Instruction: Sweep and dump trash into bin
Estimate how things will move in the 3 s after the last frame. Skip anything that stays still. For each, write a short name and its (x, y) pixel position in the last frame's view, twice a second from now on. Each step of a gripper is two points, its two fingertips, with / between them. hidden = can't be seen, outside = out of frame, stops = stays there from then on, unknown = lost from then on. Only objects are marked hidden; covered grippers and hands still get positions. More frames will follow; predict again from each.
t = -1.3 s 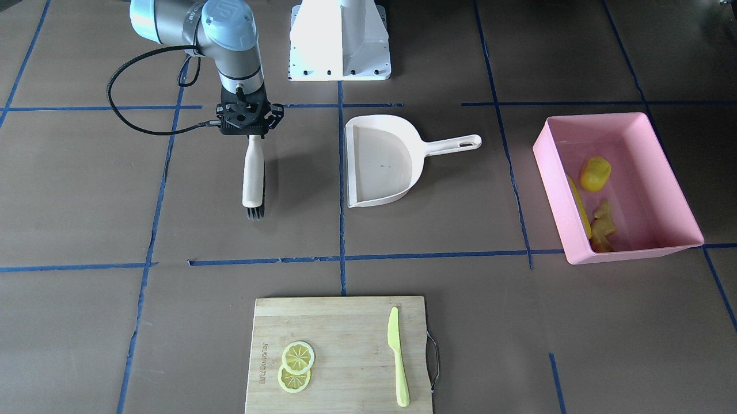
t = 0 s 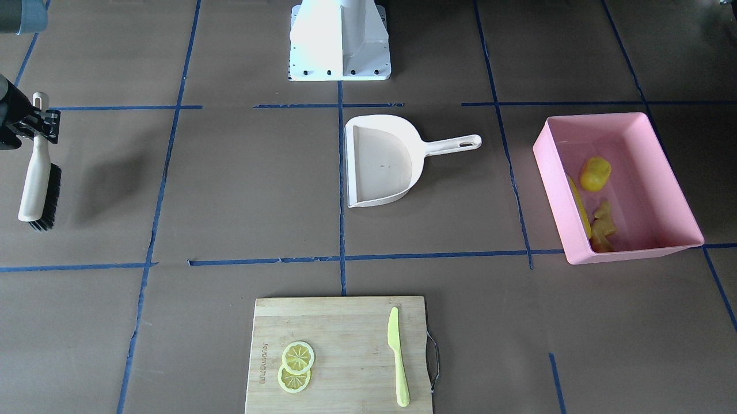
white brush with black bristles: (39, 178) (31, 175) (25, 172) (32, 166) (39, 161) stops
robot's right gripper: (58, 152)/(45, 152) (40, 143)/(28, 143) (43, 143)/(23, 143) (42, 141)/outside outside outside outside

